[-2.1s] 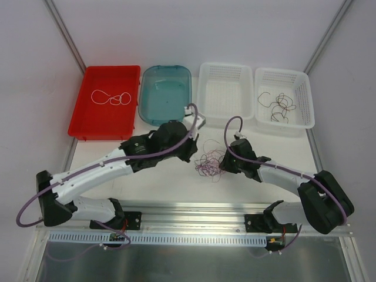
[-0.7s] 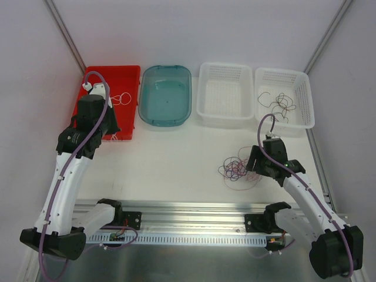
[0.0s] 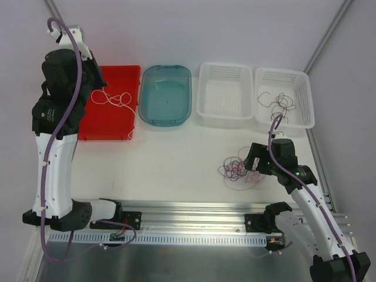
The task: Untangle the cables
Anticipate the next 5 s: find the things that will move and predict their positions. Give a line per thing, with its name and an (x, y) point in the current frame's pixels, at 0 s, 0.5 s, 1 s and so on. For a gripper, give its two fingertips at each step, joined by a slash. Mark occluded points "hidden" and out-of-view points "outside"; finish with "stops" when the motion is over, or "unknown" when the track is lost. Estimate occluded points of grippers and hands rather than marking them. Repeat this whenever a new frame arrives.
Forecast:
white cable: (125, 116) (122, 104) (120, 115) (121, 116) (122, 116) (122, 116) (121, 116) (120, 115) (120, 116) (117, 110) (114, 110)
robot's left gripper: (99, 68)/(100, 68) (86, 39)/(87, 39) (77, 62)/(79, 61) (94, 101)/(111, 94) (129, 139)/(142, 131) (131, 140)/(136, 130) (132, 142)/(136, 134) (133, 138)/(134, 136) (132, 139)/(132, 138) (112, 107)/(112, 106) (98, 105)/(106, 97)

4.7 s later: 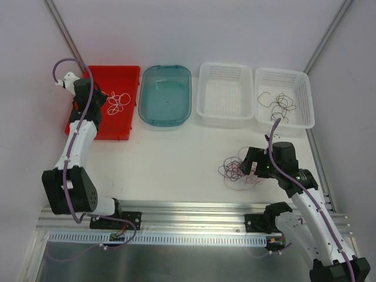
white cable: (113, 105) (114, 115) stops
dark purple cable: (233, 169) (233, 169) (231, 168) (226, 167) (219, 164) (220, 163) (219, 162) (214, 158) (190, 147) (147, 131) (110, 117)
dark purple cable: (235, 170) (235, 170) (233, 170) (229, 169) (222, 166) (222, 165) (222, 165) (220, 163) (217, 164) (221, 167) (228, 170)
pink cable: (242, 171) (242, 171) (239, 171) (232, 171) (224, 172) (224, 172) (224, 172) (224, 169) (219, 163) (219, 162) (226, 166)
pink cable: (250, 177) (250, 177) (246, 177) (240, 178) (232, 179) (232, 179) (232, 178) (232, 176) (232, 173) (236, 172) (242, 175)
robot's left gripper: (100, 95)/(100, 94) (94, 105)/(109, 92) (122, 127)/(140, 122) (157, 152)/(172, 155) (175, 151)/(190, 157) (200, 145)/(210, 156) (208, 154)/(211, 159) (202, 155)/(202, 155) (170, 129)/(171, 129) (111, 112)/(112, 112) (89, 103)/(90, 103)
robot's right gripper: (240, 167)/(258, 169) (240, 169)/(259, 171) (232, 173)/(250, 176) (204, 179)/(221, 175) (216, 167)/(235, 165) (234, 170)/(253, 175) (228, 173)/(245, 178) (228, 170)/(240, 174) (238, 174)/(238, 174) (246, 177)/(246, 177) (257, 172)/(257, 172)

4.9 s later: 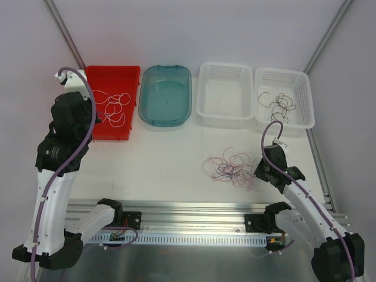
dark purple cable: (106, 118) (136, 113) (147, 105) (143, 80) (158, 64) (156, 72) (165, 98) (161, 106) stops
dark purple cable: (228, 170) (228, 170) (228, 170) (228, 170) (228, 170) (228, 170) (228, 170) (228, 170) (225, 171) (212, 172) (208, 172)
pink cable: (226, 166) (226, 166) (226, 166) (226, 166) (226, 166) (226, 166) (226, 166) (226, 166) (223, 167) (214, 170) (212, 171)
pink cable: (242, 175) (243, 175) (243, 175) (243, 175) (243, 175) (243, 175) (243, 175) (243, 175) (240, 176) (225, 178) (221, 179)
robot's left gripper: (87, 105)/(88, 105) (111, 90)/(112, 90) (128, 75)/(129, 75) (130, 55)/(131, 55) (140, 34)/(141, 34) (151, 46)/(152, 46) (150, 80)/(161, 80) (157, 106)/(176, 106) (183, 161)/(200, 167) (173, 165)/(191, 168) (176, 169)/(192, 168)
robot's right gripper: (257, 172)/(257, 172) (249, 166)/(261, 170) (244, 164)/(264, 169) (241, 164)/(260, 169) (241, 165)/(259, 169) (240, 165)/(259, 169) (240, 166)/(258, 170) (238, 166)/(256, 169) (234, 168)/(252, 172) (204, 174)/(222, 174) (215, 161)/(234, 162)

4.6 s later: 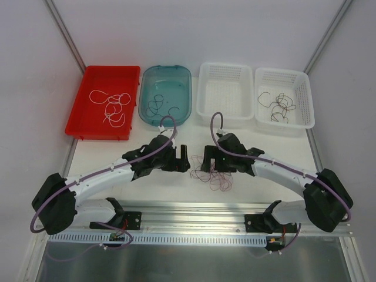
dark purple cable: (208, 172) (208, 172) (208, 171) (207, 171) (200, 165) (184, 149) (173, 144) (167, 145) (167, 153) (171, 160) (169, 159)
pink cable: (211, 171) (212, 171) (213, 171) (213, 171) (210, 170) (210, 165) (226, 160) (228, 161) (224, 170) (220, 181) (220, 182)
pink cable: (221, 179) (221, 179) (221, 179) (221, 179) (217, 178) (216, 171) (231, 160) (233, 160) (229, 171) (223, 184) (224, 184)
robot's left gripper: (172, 164)/(190, 166) (182, 173)/(195, 172) (194, 175)/(200, 173) (201, 177)/(201, 177) (193, 169)/(194, 169) (153, 136)/(153, 136) (109, 127)/(110, 127) (100, 128)/(101, 128) (138, 153)/(138, 152) stops
robot's right gripper: (202, 169)/(219, 169) (218, 162)/(238, 163) (219, 164)/(239, 165) (214, 167)/(233, 168) (212, 169)/(231, 169) (225, 167)/(245, 169) (240, 161)/(259, 167) (245, 156)/(263, 164) (241, 149)/(258, 153) (217, 172)/(233, 169) (217, 174)/(226, 170)

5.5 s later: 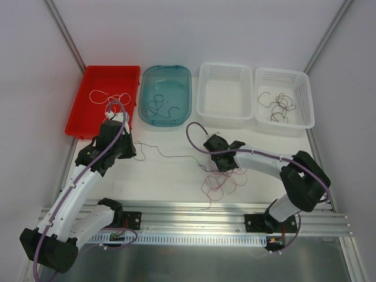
dark purple cable: (166, 155) (155, 149) (159, 151) (159, 156) (163, 160) stops
pink cable: (220, 181) (221, 148) (211, 147) (211, 147) (211, 147) (211, 147) (207, 147) (204, 147) stops
pink cable: (226, 180) (238, 152) (232, 167) (230, 167) (229, 167) (227, 167) (226, 167) stops
robot's left gripper: (134, 149)/(135, 149) (109, 146)/(110, 146) (114, 145)/(117, 144) (135, 155)/(152, 153) (157, 152)/(171, 146) (165, 151)/(176, 144) (164, 151)/(175, 144) (149, 154)/(159, 147) (148, 152)/(161, 143) (156, 155)/(169, 148) (162, 153)/(174, 147)
robot's right gripper: (225, 167)/(226, 167) (273, 141)/(273, 141) (261, 153)/(264, 154) (237, 158)/(255, 160) (218, 163)/(236, 162) (209, 167)/(227, 164) (209, 166)/(227, 164) (213, 168)/(230, 166) (201, 157)/(218, 155) (194, 161)/(205, 160) (200, 163)/(200, 163)

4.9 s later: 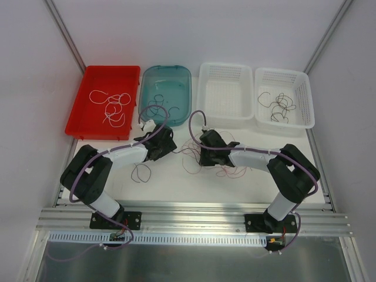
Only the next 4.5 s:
dark purple cable: (161, 159) (161, 160) (161, 160) (159, 156) (150, 159) (129, 152) (132, 155) (154, 166) (157, 167) (157, 167)
pink cable: (202, 147) (203, 148) (207, 149) (209, 148) stops
pink cable: (223, 167) (223, 168) (225, 168) (226, 164) (233, 164) (236, 160) (238, 163) (238, 173) stops
robot's left gripper: (162, 153)/(174, 147) (167, 149)/(170, 147) (161, 146)/(162, 145) (149, 140)/(150, 140) (137, 144)/(138, 144) (100, 129)/(101, 129) (124, 136)/(125, 136) (160, 156)/(161, 156) (162, 160)/(162, 160) (160, 159)/(160, 159)
robot's right gripper: (200, 163)/(200, 163) (198, 163)/(198, 163) (208, 162)/(208, 162) (223, 157)/(223, 157) (238, 164)/(238, 164) (263, 159)/(263, 159) (260, 158)/(261, 158) (223, 163)/(234, 162) (182, 160)/(193, 159) (179, 162)/(179, 162)

